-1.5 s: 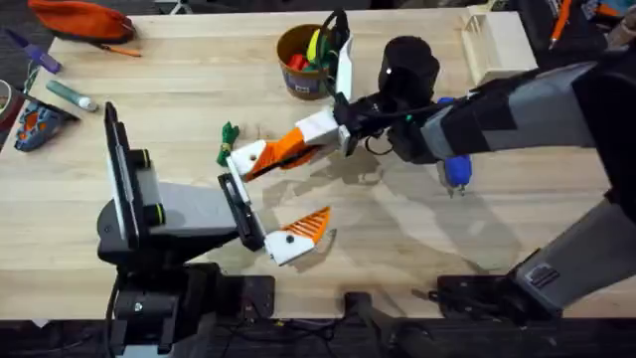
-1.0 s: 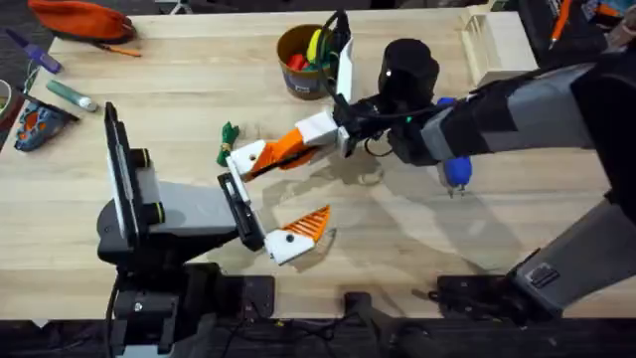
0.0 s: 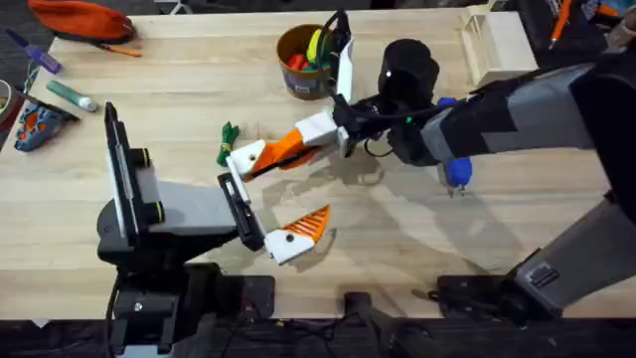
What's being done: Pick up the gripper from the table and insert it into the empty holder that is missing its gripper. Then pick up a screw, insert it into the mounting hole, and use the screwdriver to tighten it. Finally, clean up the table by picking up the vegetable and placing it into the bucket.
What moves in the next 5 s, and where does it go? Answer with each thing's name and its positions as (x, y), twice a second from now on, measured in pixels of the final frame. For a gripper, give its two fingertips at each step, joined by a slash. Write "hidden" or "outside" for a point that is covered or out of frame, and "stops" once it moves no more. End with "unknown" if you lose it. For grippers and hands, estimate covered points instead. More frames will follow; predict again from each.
robot's right gripper: (276, 156)/(276, 156) (268, 141)/(277, 160) (281, 132)/(293, 153) (367, 119)/(382, 139) (410, 112)/(449, 110) (390, 116)/(429, 101) (363, 114)/(392, 100) (353, 123)/(377, 108) (348, 128)/(364, 119) (353, 124)/(359, 121) (358, 122)/(358, 122)

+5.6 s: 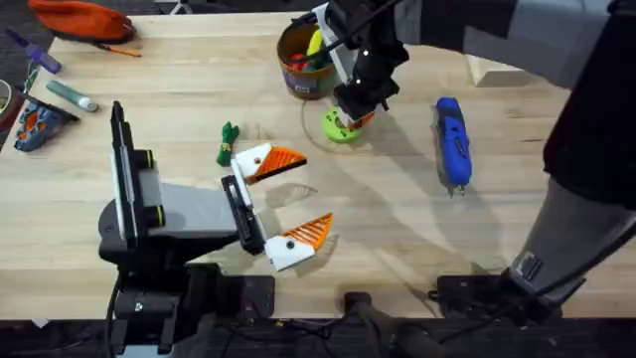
small black screw: (353, 125) (354, 122) (356, 118) (363, 107) (375, 100) (387, 97) (349, 89) hidden hidden hidden hidden
robot's right gripper: (355, 123)/(355, 123) (356, 122)/(356, 122) (356, 117)/(356, 117) (364, 95)/(364, 95) (389, 73)/(389, 73) (388, 85)/(388, 85) (346, 77)/(346, 77) (284, 117)/(284, 117) (263, 133)/(263, 133) (264, 144)/(264, 144) (259, 139)/(259, 139)

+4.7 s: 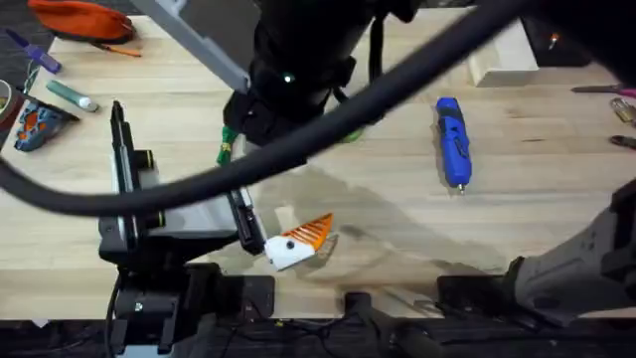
robot's right gripper: (266, 142)/(266, 142) (257, 143)/(257, 143) (248, 151)/(248, 151) stops

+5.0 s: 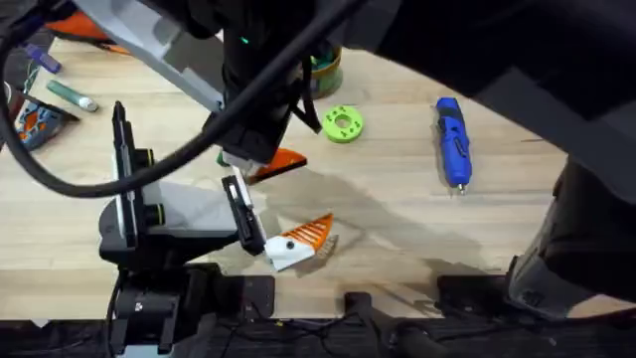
robot's right gripper: (249, 153)/(249, 153) (249, 152)/(249, 152) (245, 148)/(245, 148) (248, 150)/(248, 150) (243, 151)/(243, 151) (241, 150)/(241, 150) (242, 140)/(242, 140) (245, 142)/(245, 142) (244, 151)/(244, 151) stops

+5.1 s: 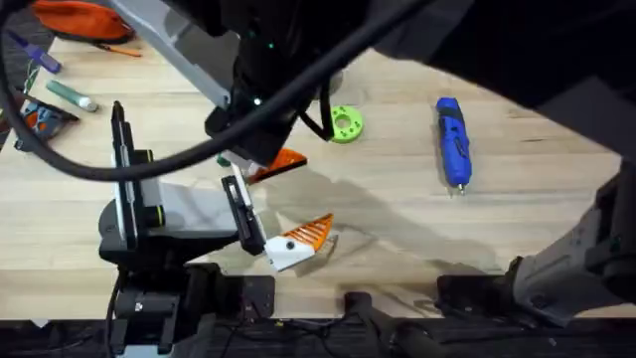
robot's right gripper: (247, 151)/(247, 151) (247, 152)/(247, 152) (251, 157)/(251, 157) (248, 157)/(248, 157) (249, 158)/(249, 158) (249, 158)/(249, 158) (244, 171)/(271, 130) (242, 154)/(276, 109) (319, 111)/(361, 80) (380, 124)/(422, 100) (415, 117)/(461, 103)

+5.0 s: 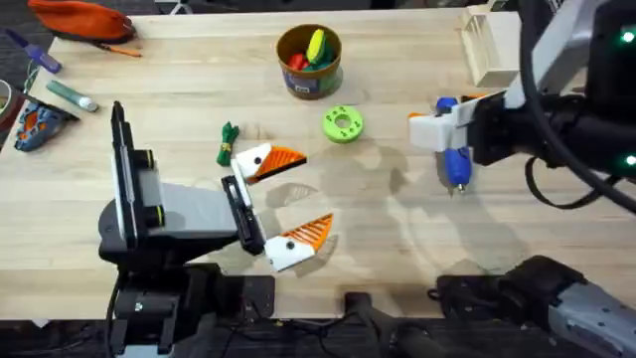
orange gripper finger: (277, 162) (277, 162) (278, 163) (278, 164) (290, 186) stops
small black screw: (257, 160) (257, 160) (258, 161) (258, 162) (268, 188) stops
robot's left gripper: (308, 162)/(333, 214) (308, 162)/(333, 214) (308, 162)/(333, 214) (309, 164)/(332, 211) (320, 187)/(320, 187) stops
robot's right gripper: (415, 117)/(461, 103) (418, 116)/(466, 103) (418, 116)/(467, 103) (418, 116)/(466, 103) (418, 116)/(466, 103) (418, 116)/(466, 103) (440, 119)/(493, 112) (456, 119)/(505, 120) (439, 118)/(483, 117) (432, 125)/(472, 125) (428, 132)/(466, 131)

